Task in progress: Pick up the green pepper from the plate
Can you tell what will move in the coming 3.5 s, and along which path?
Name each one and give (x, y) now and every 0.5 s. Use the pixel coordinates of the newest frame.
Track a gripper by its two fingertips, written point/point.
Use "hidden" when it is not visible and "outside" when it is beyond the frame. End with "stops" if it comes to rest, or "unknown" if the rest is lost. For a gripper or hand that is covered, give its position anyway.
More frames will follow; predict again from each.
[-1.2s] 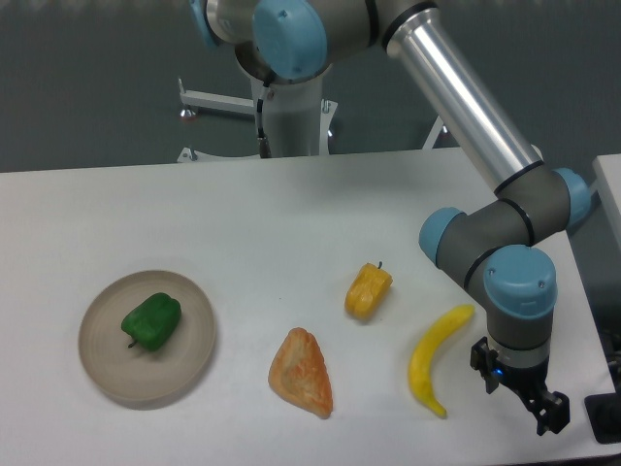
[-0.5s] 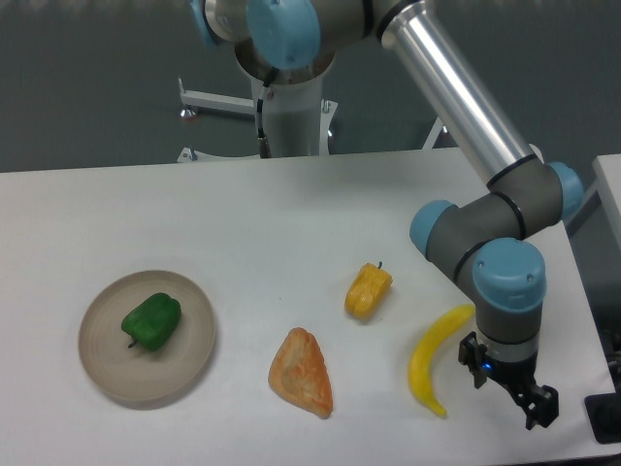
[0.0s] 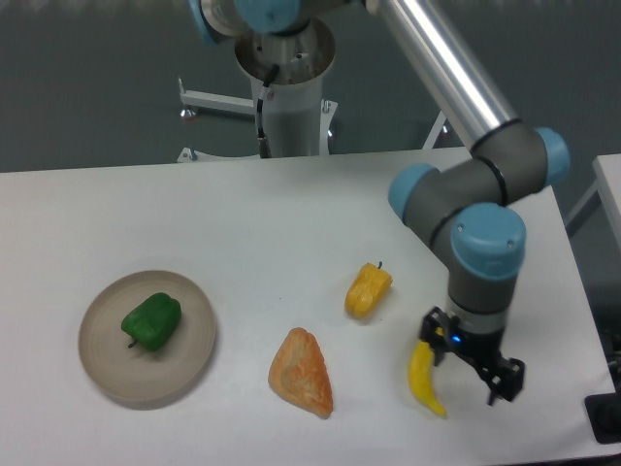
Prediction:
gripper: (492, 397)/(442, 361) (385, 364)/(330, 339) (276, 332)/(225, 310) (205, 319)/(157, 296) (182, 317)/(137, 293) (174, 323)/(130, 298) (160, 322)/(138, 309) (159, 321)/(140, 310)

